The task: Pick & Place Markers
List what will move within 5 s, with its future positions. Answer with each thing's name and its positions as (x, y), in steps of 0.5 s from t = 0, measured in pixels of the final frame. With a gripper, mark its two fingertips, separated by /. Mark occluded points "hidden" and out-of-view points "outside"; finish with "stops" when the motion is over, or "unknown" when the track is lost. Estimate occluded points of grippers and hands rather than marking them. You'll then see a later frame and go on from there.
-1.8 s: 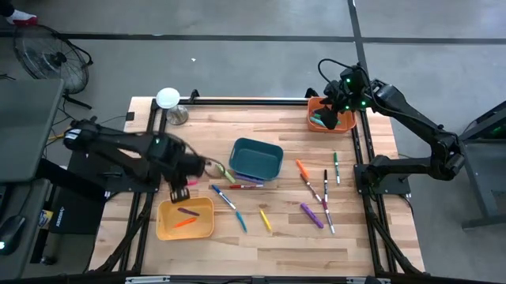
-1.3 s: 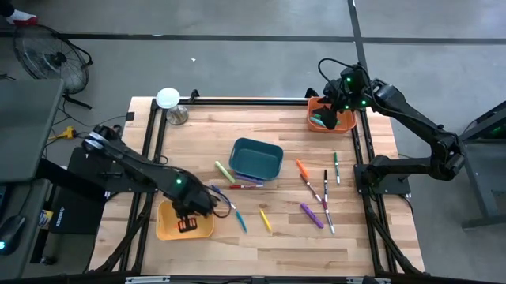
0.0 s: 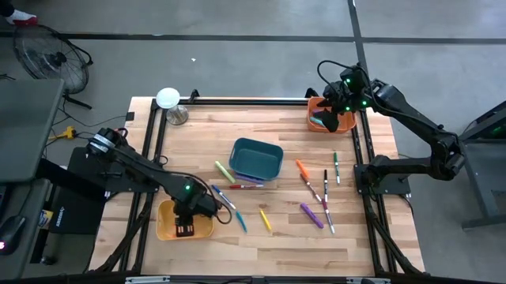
robot's left gripper: (181, 217)/(182, 223) (200, 194)/(202, 200) (217, 166)/(220, 171) (218, 159)/(217, 165) (218, 162)/(217, 167) (213, 157)/(216, 160) (213, 162)/(218, 160) (218, 167)/(222, 163) (219, 168)/(224, 164) (219, 169)/(221, 168) (215, 165)/(216, 163)

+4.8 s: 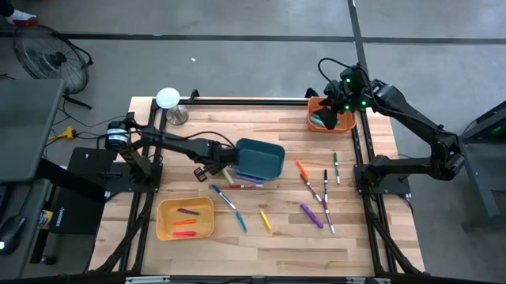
light green highlighter: (226, 174) (223, 166) (222, 150) (229, 126) (242, 105) (245, 104) (247, 104) (247, 105) hidden hidden hidden
robot's left gripper: (219, 167)/(220, 166) (214, 160)/(215, 159) (215, 143)/(216, 142) (231, 113)/(233, 113) (244, 93)/(245, 93) (246, 93)/(247, 94) (247, 96)/(248, 96) (248, 97)/(249, 98) (247, 96)/(251, 101) (229, 83)/(236, 90) (223, 80)/(230, 87)
robot's right gripper: (313, 112)/(318, 105) (313, 112)/(318, 104) (313, 114)/(316, 105) (297, 123)/(296, 115) (275, 118)/(273, 110) (256, 110)/(255, 103) (246, 115)/(245, 108) (240, 112)/(240, 110) (241, 113)/(241, 111) (285, 98)/(286, 97) (333, 107)/(334, 105)

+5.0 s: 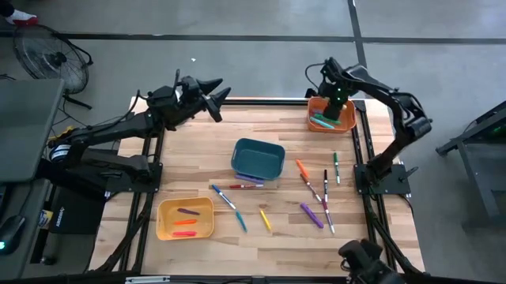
robot's left gripper: (223, 80)/(230, 87) (225, 82)/(231, 90) (227, 86)/(233, 94) (230, 91)/(235, 101) (231, 93)/(236, 103) stops
robot's right gripper: (333, 107)/(334, 105) (336, 118)/(337, 116) (336, 122)/(339, 114) (332, 118)/(338, 111) (323, 121)/(333, 117) (314, 143)/(323, 139) (323, 162)/(333, 161) (331, 167)/(341, 167) (335, 171)/(343, 170) (337, 171)/(338, 171) (335, 170)/(336, 169)

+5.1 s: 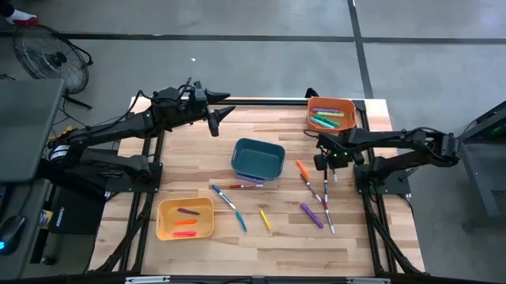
green-capped white marker: (333, 166) (319, 141) (290, 122) (266, 143) (265, 151) (263, 154) stops
robot's left gripper: (231, 95)/(235, 105) (226, 91)/(231, 102) (225, 91)/(230, 101) (215, 87)/(221, 97) (215, 87)/(221, 97) (215, 87)/(221, 97) (215, 88)/(222, 99) (210, 88)/(217, 99) stops
robot's right gripper: (333, 168)/(334, 168) (317, 144)/(317, 144) (284, 123)/(285, 123) (268, 145)/(268, 144) (265, 154)/(265, 153) (264, 157)/(265, 152) (280, 141)/(284, 136) (307, 152)/(313, 150) (321, 178)/(328, 177) (323, 185)/(330, 185) (324, 186)/(331, 186)

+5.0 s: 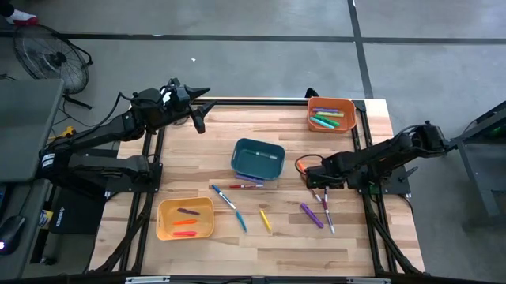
black-capped white marker: (326, 185) (326, 185) (326, 185) (326, 185) (322, 181) (309, 167) (287, 139) (271, 141) (264, 153) (262, 157) (261, 157)
robot's right gripper: (324, 186)/(331, 186) (323, 188)/(327, 188) (327, 189)/(328, 189) (326, 188)/(327, 188) (324, 185)/(325, 184) (309, 168)/(310, 168) (290, 138)/(291, 138) (269, 143)/(269, 142) (264, 155)/(264, 155) (261, 158)/(261, 156) (259, 156)/(259, 152)

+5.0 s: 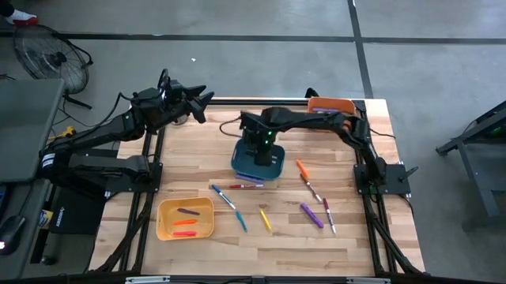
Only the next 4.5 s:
robot's left gripper: (206, 86)/(213, 91) (207, 89)/(215, 93) (209, 94)/(216, 98) (211, 96)/(218, 100) (216, 103)/(222, 109) (221, 111)/(224, 118) (222, 114)/(224, 122) stops
robot's right gripper: (258, 155)/(259, 150) (266, 124)/(267, 119) (290, 123)/(292, 118) (304, 139)/(306, 135) (305, 151)/(308, 148) (310, 163)/(314, 160) (302, 167)/(309, 162) (302, 174)/(308, 170) stops

